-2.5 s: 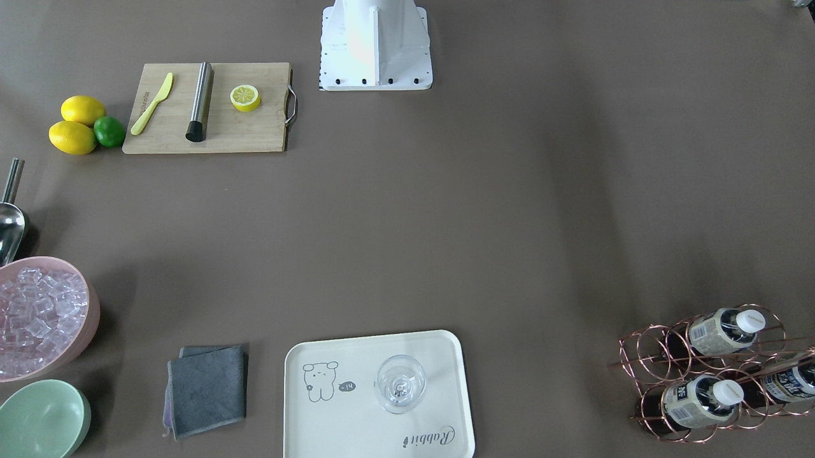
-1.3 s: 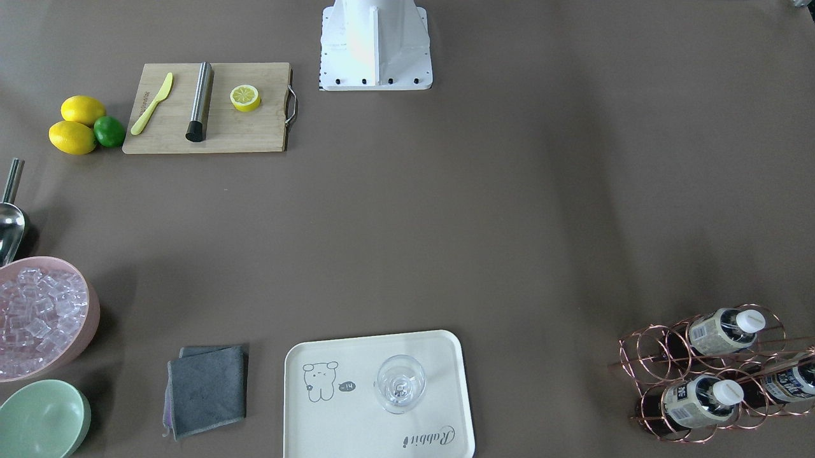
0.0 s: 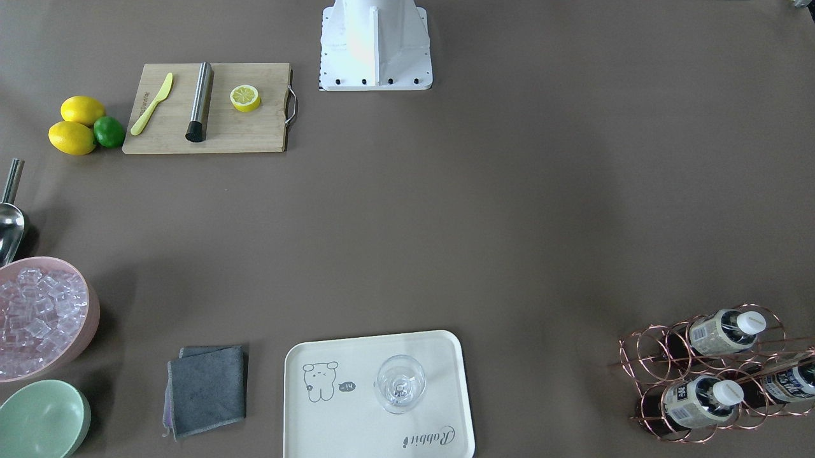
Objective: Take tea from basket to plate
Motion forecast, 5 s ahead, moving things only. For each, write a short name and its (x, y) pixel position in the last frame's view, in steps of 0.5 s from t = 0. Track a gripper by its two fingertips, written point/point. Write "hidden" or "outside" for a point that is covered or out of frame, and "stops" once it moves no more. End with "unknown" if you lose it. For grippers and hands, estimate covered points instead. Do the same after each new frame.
copper wire basket: (718, 373) (718, 373) (718, 373) (718, 373) (718, 373) (718, 373) (719, 371) (721, 365) (721, 321) (721, 265) (692, 241)
tea bottle with white cap: (690, 403) (690, 403) (690, 403) (690, 403) (690, 403) (690, 403) (693, 402) (700, 398) (701, 351) (699, 294) (666, 273)
tea bottle with white cap: (714, 335) (714, 335) (714, 335) (714, 335) (714, 335) (714, 335) (717, 333) (722, 328) (726, 282) (729, 225) (698, 205)
tea bottle with white cap: (786, 383) (786, 383) (786, 383) (786, 383) (786, 383) (786, 383) (788, 381) (793, 375) (797, 332) (799, 278) (767, 257)
robot's left gripper: outside outside outside outside outside outside outside/(812, 309) outside outside outside outside

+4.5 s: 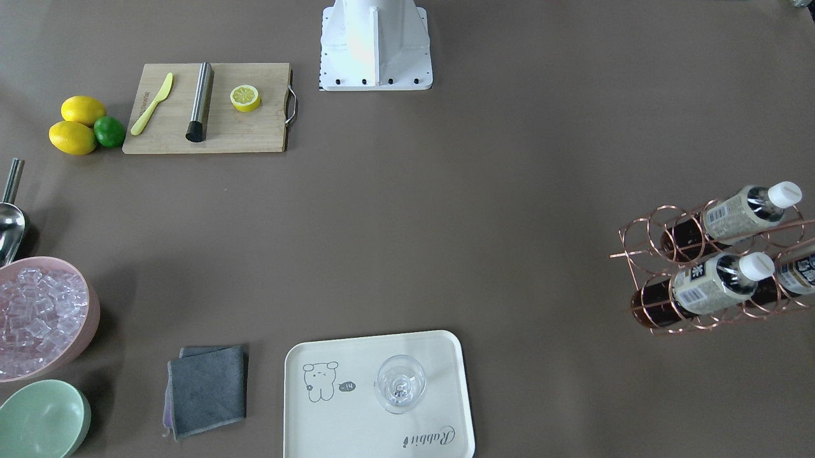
copper wire basket: (721, 261) (689, 239) (657, 218) (607, 202) (522, 198) (449, 194) (432, 188) (415, 182) (402, 178) stops
tea bottle with white cap: (699, 289) (663, 271) (628, 254) (574, 239) (483, 229) (406, 219) (388, 210) (369, 200) (355, 192) stops
tea bottle with white cap: (730, 220) (695, 204) (661, 188) (610, 176) (524, 174) (451, 171) (433, 162) (415, 153) (401, 147) stops
tea bottle with white cap: (800, 274) (764, 255) (728, 236) (674, 223) (583, 222) (506, 218) (486, 206) (466, 194) (451, 184) stops
robot's left gripper: outside outside (785, 165)/(771, 152) (611, 147)/(603, 133) (513, 140)/(508, 127) (468, 127)/(465, 115) (430, 115)/(427, 102) (410, 118)/(408, 106) stops
robot's right gripper: outside outside outside outside outside outside outside (133, 203)/(86, 194) (211, 208)/(163, 196) (274, 224)/(225, 207) (336, 191)/(291, 178)

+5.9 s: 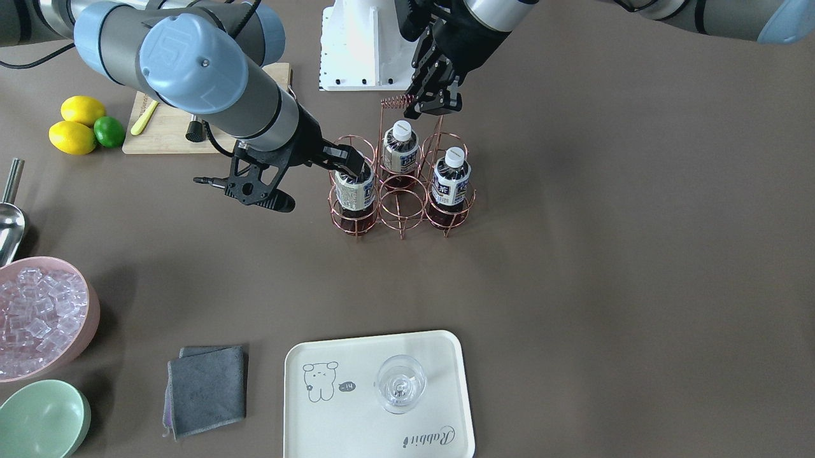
copper wire basket: (402, 178) (402, 178) (402, 178) (402, 179) (402, 180) (401, 181) (393, 181) (381, 179) (406, 173) (465, 193) (534, 222)
tea bottle with white cap: (355, 192) (356, 192) (356, 192) (352, 204) (336, 240) (321, 276) (314, 322) (310, 373) (305, 393) (309, 393) (318, 390)
tea bottle with white cap: (400, 155) (400, 155) (400, 155) (400, 156) (400, 158) (400, 160) (392, 159) (380, 157) (407, 152) (466, 170) (534, 197)
tea bottle with white cap: (448, 183) (449, 183) (449, 183) (450, 184) (451, 184) (452, 185) (444, 188) (432, 192) (463, 187) (524, 207) (593, 239)
robot's left gripper: (409, 123)/(407, 111) (409, 122)/(407, 110) (409, 122)/(407, 110) (409, 121)/(407, 109) (410, 122)/(408, 110) (410, 122)/(408, 110) (409, 120)/(407, 108) (417, 105)/(415, 93) (462, 110)/(458, 97) (577, 136)/(570, 124) (705, 181)/(694, 168)
robot's right gripper: (364, 173)/(329, 164) (366, 170)/(340, 163) (364, 168)/(346, 164) (359, 167)/(341, 162) (346, 161)/(325, 156) (319, 219)/(296, 213) (301, 324)/(276, 320) (305, 363)/(281, 362) (300, 380)/(275, 380) (314, 378)/(290, 380) (324, 370)/(301, 372)

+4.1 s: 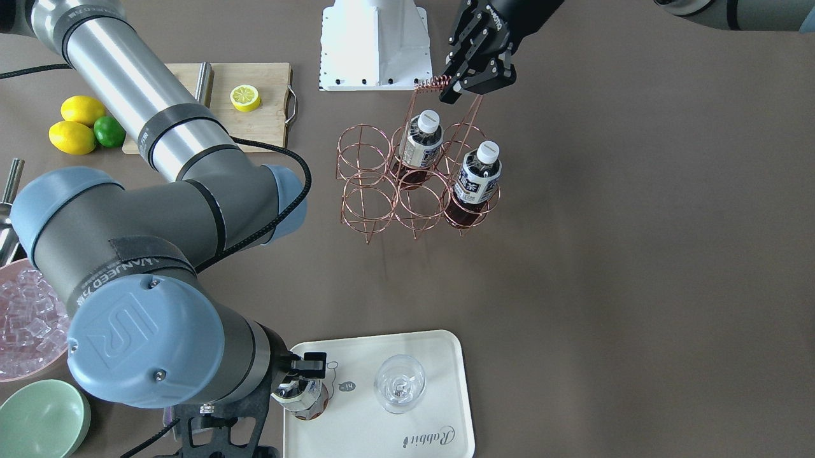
copper wire basket: (416, 172) (485, 201) (553, 231) (624, 258) (725, 253) (775, 311) (781, 357) (764, 394) (756, 396) (747, 398) (739, 397)
tea bottle with white cap: (303, 396) (312, 393) (320, 390) (328, 387) stops
tea bottle with white cap: (418, 150) (485, 177) (553, 205) (624, 230) (741, 220) (803, 276) (804, 320) (786, 361) (775, 364) (764, 367) (752, 365)
tea bottle with white cap: (475, 184) (543, 217) (612, 249) (683, 278) (799, 271) hidden hidden hidden hidden hidden (809, 416)
robot's left gripper: (490, 115)/(485, 102) (611, 149)/(603, 136) (743, 190)/(731, 176) outside outside outside outside outside outside outside outside
robot's right gripper: (302, 382)/(278, 382) (317, 376)/(293, 377) (329, 369)/(300, 371) (350, 345)/(282, 352) (257, 273)/(192, 277) (34, 212)/outside outside outside outside outside outside

